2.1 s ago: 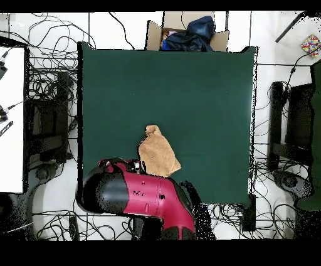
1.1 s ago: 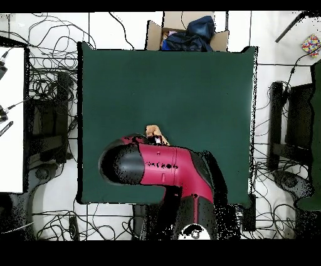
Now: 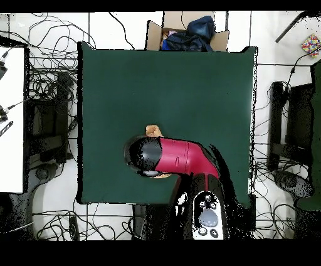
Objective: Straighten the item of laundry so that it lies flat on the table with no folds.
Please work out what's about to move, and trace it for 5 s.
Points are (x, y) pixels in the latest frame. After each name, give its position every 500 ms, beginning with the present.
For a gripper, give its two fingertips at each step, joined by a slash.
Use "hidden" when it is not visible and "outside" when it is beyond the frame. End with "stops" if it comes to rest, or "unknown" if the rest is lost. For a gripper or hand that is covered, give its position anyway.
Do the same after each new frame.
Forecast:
gripper: (151, 156)/(161, 156) (150, 163)/(160, 162) (154, 167)/(164, 166) (171, 165)/(181, 166) (186, 167)/(196, 169) (179, 166)/(188, 169) (164, 168)/(173, 170) (156, 168)/(165, 170) (159, 160)/(168, 161) (160, 161)/(169, 161) (159, 164)/(168, 164)

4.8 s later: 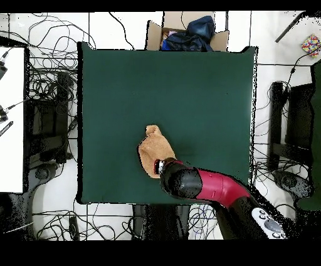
gripper: (159, 161)/(169, 162) (159, 173)/(169, 172) (165, 182)/(174, 181) (170, 186)/(179, 185) (174, 180)/(184, 180) (170, 181)/(179, 182) (163, 192)/(172, 194) (161, 194)/(170, 196) (164, 186)/(172, 188) (164, 184)/(172, 186) (163, 179)/(171, 181)

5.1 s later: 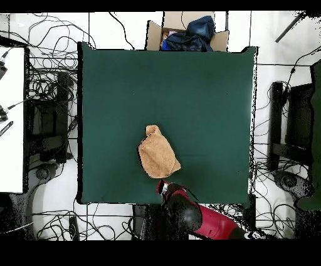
gripper: (162, 179)/(171, 181) (162, 179)/(170, 181) (158, 182)/(166, 184) (156, 184)/(164, 185) (158, 183)/(167, 184) (165, 182)/(174, 183) (169, 181)/(178, 182) (171, 180)/(179, 182) (171, 184)/(179, 186) stops

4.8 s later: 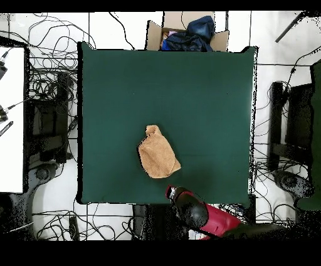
gripper: (170, 186)/(178, 188) (169, 185)/(177, 187) (166, 184)/(173, 186) (162, 180)/(169, 183) (160, 180)/(167, 183) (156, 185)/(163, 187) (154, 189)/(161, 191) (157, 186)/(165, 188) (159, 182)/(167, 184) (159, 181)/(167, 182) (157, 180)/(165, 182)

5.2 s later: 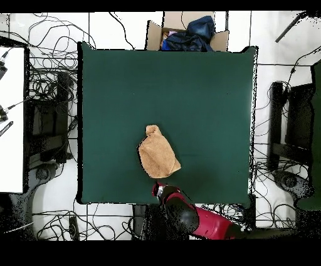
gripper: (156, 181)/(164, 182) (157, 184)/(166, 186) (161, 183)/(169, 185) (165, 179)/(173, 180) (165, 178)/(173, 179) (165, 178)/(173, 179) (166, 179)/(174, 181) (167, 182)/(175, 184) (168, 183)/(175, 185) (165, 187)/(172, 190) (159, 191)/(166, 194)

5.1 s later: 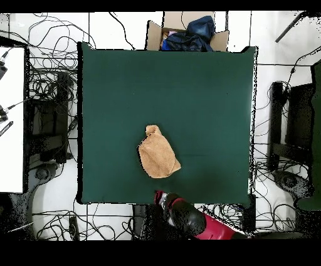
gripper: (156, 191)/(164, 194) (154, 189)/(161, 191) (155, 188)/(162, 190) (160, 177)/(168, 179) (162, 174)/(170, 175) (162, 173)/(170, 174) (162, 171)/(170, 173) (159, 173)/(167, 174) (157, 176)/(165, 177) stops

